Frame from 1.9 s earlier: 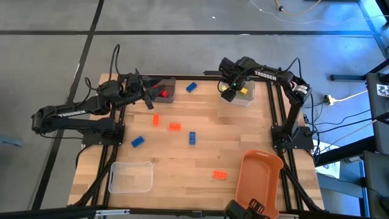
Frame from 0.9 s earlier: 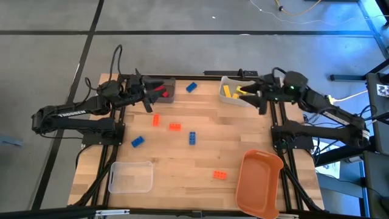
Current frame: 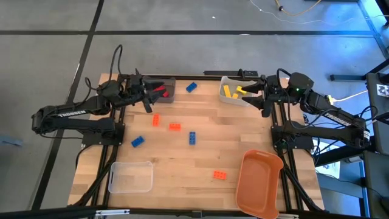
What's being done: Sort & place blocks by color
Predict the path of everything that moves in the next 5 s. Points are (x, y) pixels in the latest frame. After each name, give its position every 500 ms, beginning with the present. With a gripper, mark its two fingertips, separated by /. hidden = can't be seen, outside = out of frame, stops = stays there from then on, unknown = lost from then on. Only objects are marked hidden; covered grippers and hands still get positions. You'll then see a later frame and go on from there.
orange block: (156, 120) (156, 120) (156, 120) (156, 120) (155, 120) (154, 122) (164, 95) (171, 100) (186, 110) (198, 118) (201, 115)
robot's left gripper: (164, 83)/(166, 89) (157, 96)/(163, 98) (151, 115)/(157, 116) (153, 116)/(160, 117) (154, 119)/(161, 119) (155, 119)/(159, 120) (166, 91)/(168, 95) (174, 97)/(176, 101) (194, 115)/(195, 120) (200, 114)/(200, 120) (200, 112)/(201, 118)
robot's right gripper: (242, 98)/(242, 90) (242, 98)/(242, 89) (242, 97)/(242, 88) (242, 97)/(242, 89) (242, 97)/(242, 89) (242, 97)/(242, 89) (242, 96)/(242, 87) (236, 95)/(236, 90) (208, 114)/(210, 114) (198, 116)/(201, 118) (198, 115)/(199, 116)

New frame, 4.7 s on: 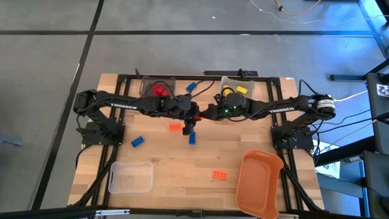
orange block: (198, 118) (203, 112) (208, 106) (223, 94) (224, 100) (228, 127) (240, 150) (251, 173) (259, 188) (250, 192) (244, 195)
robot's left gripper: (200, 114)/(201, 119) (200, 112)/(201, 119) (187, 95)/(187, 106) (166, 86)/(165, 95) (164, 85)/(163, 94) (164, 84)/(163, 93) (163, 83)/(163, 91) stops
robot's right gripper: (197, 115)/(200, 116) (198, 116)/(199, 116) (211, 107)/(212, 106) (227, 96)/(226, 93) (227, 97)/(226, 94) (233, 128)/(232, 126) (263, 175)/(264, 173) (258, 183)/(261, 182) (260, 187)/(262, 185) (260, 187)/(262, 185) (257, 181)/(256, 181)

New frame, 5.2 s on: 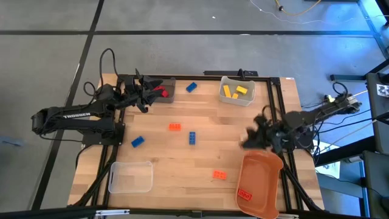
blue block: (137, 142) (137, 142) (137, 142) (137, 142) (137, 142) (138, 142) (144, 138) (160, 126) (175, 115) (180, 117) (167, 140)
robot's left gripper: (163, 81)/(163, 89) (163, 81)/(163, 88) (167, 91)/(170, 97) (138, 124)/(146, 130) (134, 136)/(141, 143) (136, 139)/(142, 146) (145, 140)/(148, 144) (179, 95)/(181, 100) (187, 102)/(187, 106) (186, 105)/(186, 109) (186, 107)/(186, 111)
robot's right gripper: (244, 149)/(241, 147) (229, 107)/(230, 104) (228, 108)/(229, 104) (228, 108)/(229, 105) (228, 108)/(229, 105) (227, 109)/(228, 106) (226, 109)/(228, 106) (226, 109)/(227, 105) (226, 117)/(226, 113) (228, 112)/(228, 112) (228, 112)/(228, 112)

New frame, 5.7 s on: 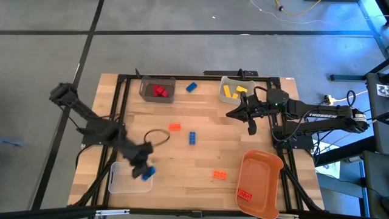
blue block: (148, 173) hidden hidden (132, 178) (131, 178) hidden hidden hidden hidden (146, 160) (151, 151)
clear plastic container: (131, 177) (131, 177) (131, 177) (131, 177) (131, 177) (131, 176) (131, 174) (132, 172) (132, 172) (134, 170) (139, 166)
robot's left gripper: (150, 171)/(151, 174) (134, 174)/(135, 179) (136, 173)/(136, 181) (135, 169)/(137, 180) (136, 167)/(137, 181) (134, 167)/(134, 181) (133, 163)/(132, 179) (136, 158)/(138, 173) (144, 151)/(144, 167) (145, 149)/(146, 164) (153, 140)/(155, 155)

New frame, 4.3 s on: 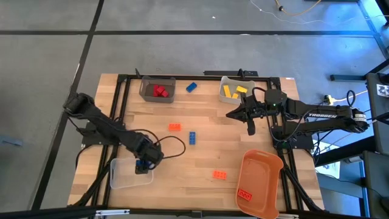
blue block: (145, 164) (149, 155) (150, 150) (150, 151) (151, 151) (148, 156) (148, 160) stops
clear plastic container: (132, 172) (137, 167) (140, 164) stops
robot's left gripper: (144, 151)/(144, 166) (149, 144)/(150, 159) (149, 139)/(151, 154) (145, 142)/(147, 157) (151, 140)/(152, 156) (148, 144)/(150, 160) (147, 146)/(148, 162) (147, 137)/(148, 153) (170, 126)/(170, 141) (176, 112)/(175, 123) (176, 111)/(175, 121)
robot's right gripper: (226, 116)/(226, 116) (226, 116)/(226, 116) (210, 128)/(210, 128) (178, 145)/(178, 145) (156, 152)/(156, 152) (149, 157)/(149, 157) (150, 159)/(150, 159) (177, 150)/(177, 150) (206, 133)/(206, 133) (219, 124)/(219, 124) (216, 119)/(216, 119)

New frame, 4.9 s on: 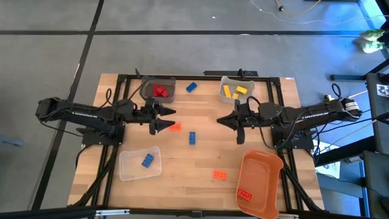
blue block: (192, 138) hidden hidden hidden (192, 138) (192, 138) (192, 138) (191, 139) (199, 138) (209, 137) (219, 135)
robot's left gripper: (176, 112)/(175, 122) (175, 112)/(175, 121) (170, 122)/(170, 122) (169, 121)/(169, 121) (169, 120)/(169, 120) (169, 120)/(169, 120) (169, 120)/(169, 120) (169, 120)/(169, 120) (169, 120)/(169, 120) (169, 119)/(169, 119) (172, 110)/(172, 111)
robot's right gripper: (217, 121)/(217, 121) (201, 126)/(202, 123) (195, 139)/(199, 138) (191, 141)/(197, 141) (188, 137)/(196, 136) (190, 139)/(198, 139) (189, 135)/(198, 134) (187, 137)/(196, 135) (188, 142)/(196, 140) (205, 142)/(209, 138) (222, 141)/(226, 138)

